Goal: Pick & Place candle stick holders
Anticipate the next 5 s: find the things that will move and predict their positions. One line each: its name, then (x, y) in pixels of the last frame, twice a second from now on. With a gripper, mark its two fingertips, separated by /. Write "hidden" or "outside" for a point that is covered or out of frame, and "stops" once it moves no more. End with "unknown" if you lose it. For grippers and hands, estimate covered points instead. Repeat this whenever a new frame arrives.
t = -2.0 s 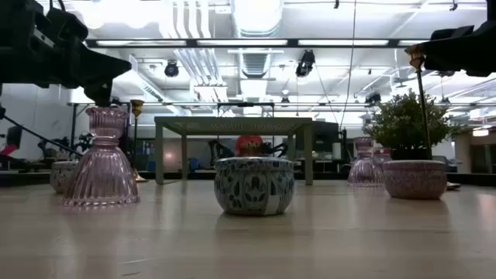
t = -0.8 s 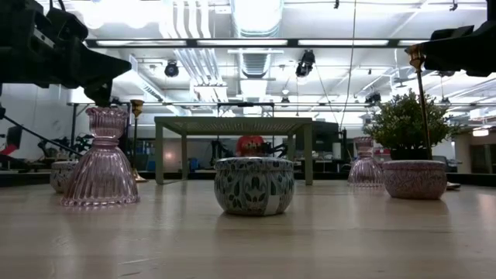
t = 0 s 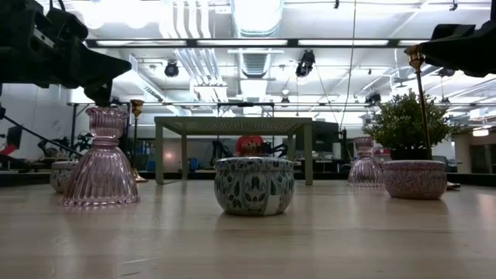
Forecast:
robot's right gripper: (420, 49)/(420, 49) (418, 37)/(418, 37) (409, 21)/(409, 21) (410, 18)/(410, 18) (411, 32)/(411, 32) outside outside outside (487, 17)/(482, 25) (459, 44)/(452, 58) (438, 61)/(436, 72)

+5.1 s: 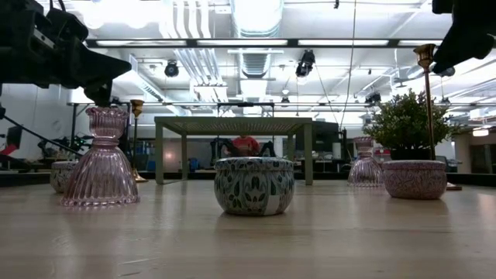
tall gold candlestick holder: (432, 117) (432, 117) (432, 117) (434, 116) (435, 114) (405, 87) (376, 61) (346, 34) (291, 50) (271, 73) (276, 79)
robot's right gripper: (434, 62)/(434, 72) (420, 60)/(422, 69) (417, 64)/(419, 69) (417, 64)/(419, 68) (417, 62)/(418, 66) (413, 38)/(413, 43) outside outside (283, 12)/(287, 14) (266, 39)/(270, 41) (271, 47)/(276, 49)

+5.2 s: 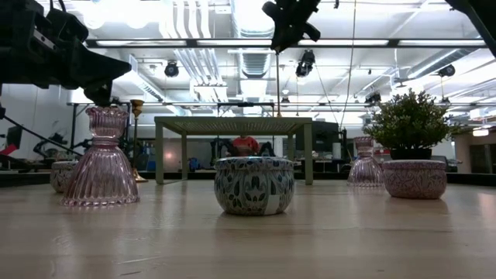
robot's right gripper: (273, 50)/(278, 52) (273, 53)/(278, 55) (272, 55)/(277, 57) (272, 55)/(277, 57) (270, 54)/(279, 58) (270, 52)/(283, 57) (270, 46)/(283, 53) (275, 45)/(289, 53) (283, 35)/(293, 44) (294, 37)/(300, 48) (325, 50)/(325, 58)

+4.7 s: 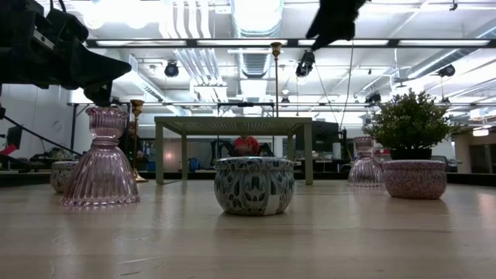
robot's left gripper: (127, 75)/(127, 75) (127, 75)/(127, 75) (127, 75)/(127, 75) (129, 77)/(129, 77) (130, 72)/(130, 72) (140, 60)/(140, 60) (139, 63)/(141, 59) (117, 81)/(126, 81) (108, 112)/(119, 114) (115, 122)/(126, 121) (120, 124)/(130, 123)
robot's right gripper: (307, 40)/(311, 50) (336, 68)/(335, 75) (335, 72)/(328, 82) (325, 54)/(318, 68) stops

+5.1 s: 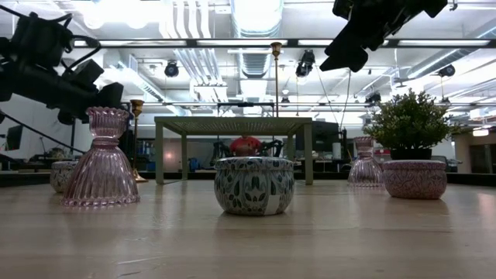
short gold candlestick holder: (136, 141) (136, 141) (136, 141) (136, 141) (137, 139) (140, 124) (142, 100) (158, 77) (188, 71) (222, 75) (241, 81)
robot's left gripper: (122, 126)/(131, 124) (124, 128)/(134, 128) (131, 124)/(141, 123) (140, 120)/(150, 119) (144, 116)/(148, 116) (145, 107)/(150, 107) (151, 86)/(155, 87) (163, 46)/(167, 46) (200, 49)/(203, 48) (229, 55)/(232, 53) (248, 62)/(250, 60)

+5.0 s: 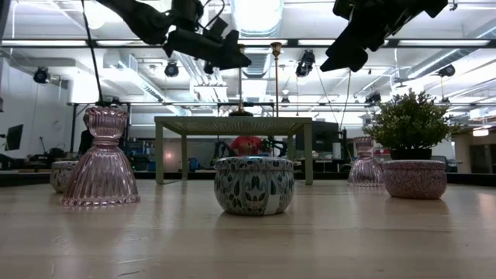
short gold candlestick holder: (241, 81) (245, 88) stops
robot's left gripper: (248, 62)/(250, 60) (251, 70)/(254, 68) (254, 73)/(256, 72) (253, 75)/(256, 74) (253, 77)/(255, 75) (251, 77)/(256, 74) (250, 75)/(255, 72) (250, 76)/(257, 71) (243, 78)/(251, 74) (225, 72)/(231, 67) (189, 52)/(190, 41)

